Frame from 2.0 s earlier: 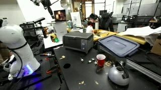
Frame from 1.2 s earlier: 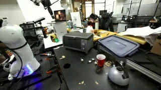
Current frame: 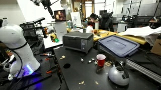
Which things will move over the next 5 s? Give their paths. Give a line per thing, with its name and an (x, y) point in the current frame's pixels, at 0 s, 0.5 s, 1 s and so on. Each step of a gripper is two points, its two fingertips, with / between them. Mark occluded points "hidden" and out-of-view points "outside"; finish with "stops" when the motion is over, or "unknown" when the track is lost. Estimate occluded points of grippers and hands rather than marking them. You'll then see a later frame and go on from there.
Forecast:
gripper: (54, 18)/(53, 18) (55, 19)/(54, 18) (58, 20)/(57, 19) (62, 25)/(61, 24) (67, 29)/(67, 28) (70, 35)/(71, 34) (70, 42)/(73, 40) (70, 47)/(73, 45) (72, 51)/(76, 48) (73, 52)/(78, 49) (75, 52)/(79, 49)

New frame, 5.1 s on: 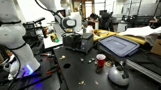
gripper: (75, 52)/(79, 49) (75, 52)/(79, 50) (76, 55)/(81, 53) (81, 57)/(87, 55) (82, 61)/(89, 58) (82, 63)/(88, 60) (82, 65)/(88, 61) (79, 69)/(85, 63) (71, 66)/(77, 61) (72, 62)/(78, 58) (77, 61)/(82, 56)

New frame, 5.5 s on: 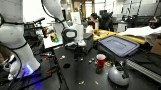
gripper: (77, 61)/(80, 57) (78, 61)/(80, 57) (77, 61)/(78, 57) (79, 58)/(77, 55) (80, 58)/(78, 55) (80, 58)/(78, 55) (80, 58)/(78, 55) (80, 58)/(78, 55) (82, 59)/(80, 56) (82, 62)/(80, 58) (82, 63)/(79, 58)

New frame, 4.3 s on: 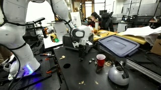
small white plug-like piece: (81, 60) (81, 60) (81, 60) (81, 60) (81, 60) (81, 60) (81, 60) (82, 60) (84, 59) (86, 57) (88, 55)
gripper: (82, 61)/(80, 57) (82, 64)/(79, 59) (82, 61)/(79, 56) (81, 58)/(78, 54) (82, 60)/(78, 56) (83, 61)/(79, 57) (83, 61)/(81, 59) (83, 61)/(82, 60) (85, 61)/(84, 60) (87, 58)/(86, 57) (90, 55)/(89, 54)

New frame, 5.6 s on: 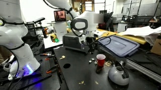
small white plug-like piece: (91, 53) (96, 53) (101, 54) (102, 56) (101, 56) hidden hidden hidden hidden hidden hidden
gripper: (92, 54)/(92, 53) (99, 51)/(99, 50) (102, 55)/(102, 53) (103, 56)/(103, 55) (101, 56)/(100, 52) (101, 54)/(100, 50) (103, 49)/(103, 46) (97, 48)/(96, 46) (88, 53)/(86, 49) (79, 54)/(77, 50) (79, 54)/(77, 50)

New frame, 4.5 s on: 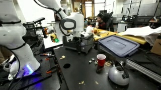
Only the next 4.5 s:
gripper: (79, 54)/(78, 50) (79, 54)/(77, 50) (84, 60)/(82, 56) (88, 63)/(86, 59) (88, 63)/(86, 59) (89, 64)/(87, 59) (92, 65)/(89, 60) (93, 64)/(90, 61) (91, 64)/(91, 63) (93, 64)/(93, 63)

